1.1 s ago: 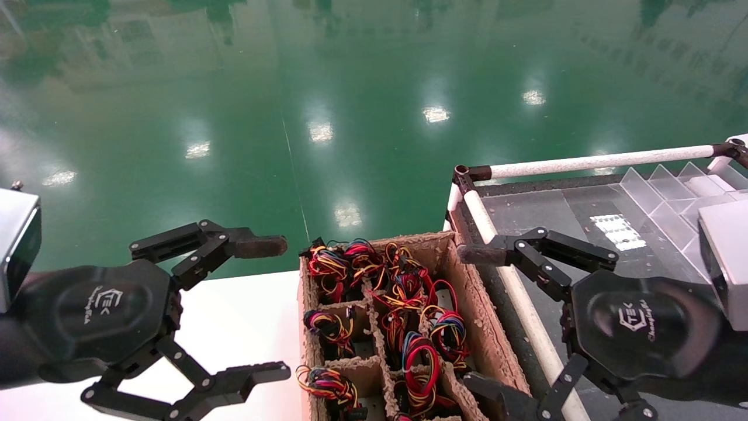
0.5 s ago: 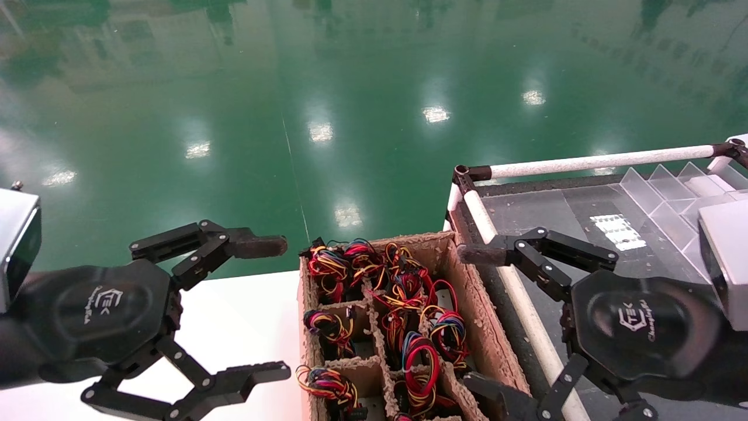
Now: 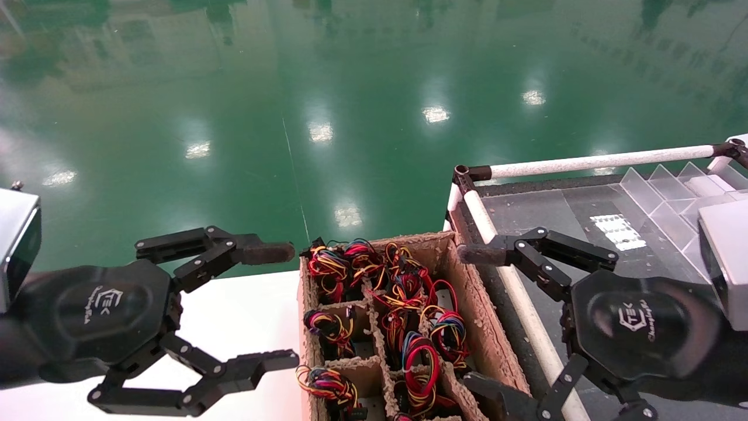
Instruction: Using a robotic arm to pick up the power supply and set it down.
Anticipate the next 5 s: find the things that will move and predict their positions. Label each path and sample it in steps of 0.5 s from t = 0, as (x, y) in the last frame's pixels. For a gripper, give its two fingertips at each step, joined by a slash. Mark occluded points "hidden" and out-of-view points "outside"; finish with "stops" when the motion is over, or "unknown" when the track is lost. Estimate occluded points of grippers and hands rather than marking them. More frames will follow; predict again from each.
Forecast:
gray power supply with colored cables: (452, 360) (452, 360) (452, 360) (452, 360) (452, 360) (452, 360) (452, 360) (452, 360) (453, 356) (453, 336) (456, 296)
robot's left gripper: (199, 341)/(212, 239) (215, 319)/(222, 254) (224, 295)/(227, 273) (226, 288)/(227, 280) (224, 298)/(226, 270) (211, 325)/(219, 250) (197, 343)/(211, 238) stops
robot's right gripper: (434, 393)/(440, 283) (434, 393)/(440, 283) (434, 392)/(441, 282) (448, 360)/(458, 272) (455, 375)/(460, 306) (456, 367)/(451, 305) (445, 354)/(438, 300) (442, 344)/(435, 305) (440, 329)/(437, 313) (433, 297)/(433, 293) (439, 243)/(439, 240)

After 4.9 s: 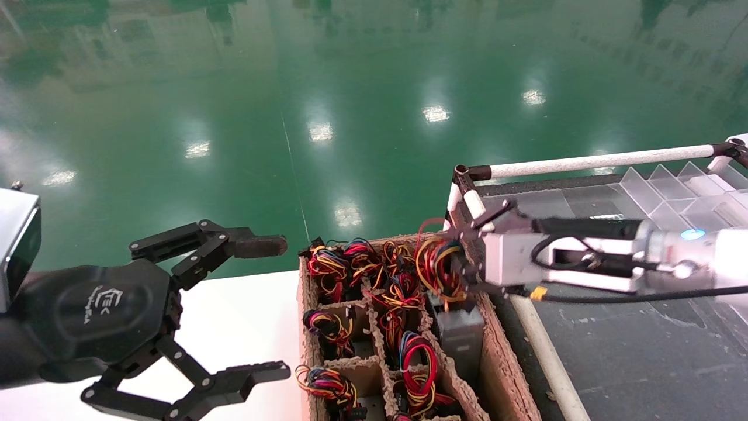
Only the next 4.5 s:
gray power supply with colored cables: (452, 311) (469, 236) (504, 147) (524, 165) (512, 167) (507, 175) (509, 178) (502, 183) stops
robot's right gripper: (436, 256)/(436, 253) (465, 168)/(466, 164) (512, 85)/(513, 82) (530, 90)/(531, 87) (503, 106)/(504, 103) (489, 112)/(490, 109) (493, 119)/(495, 113) (502, 134)/(507, 111) (511, 115)/(536, 73) (523, 110)/(559, 63)

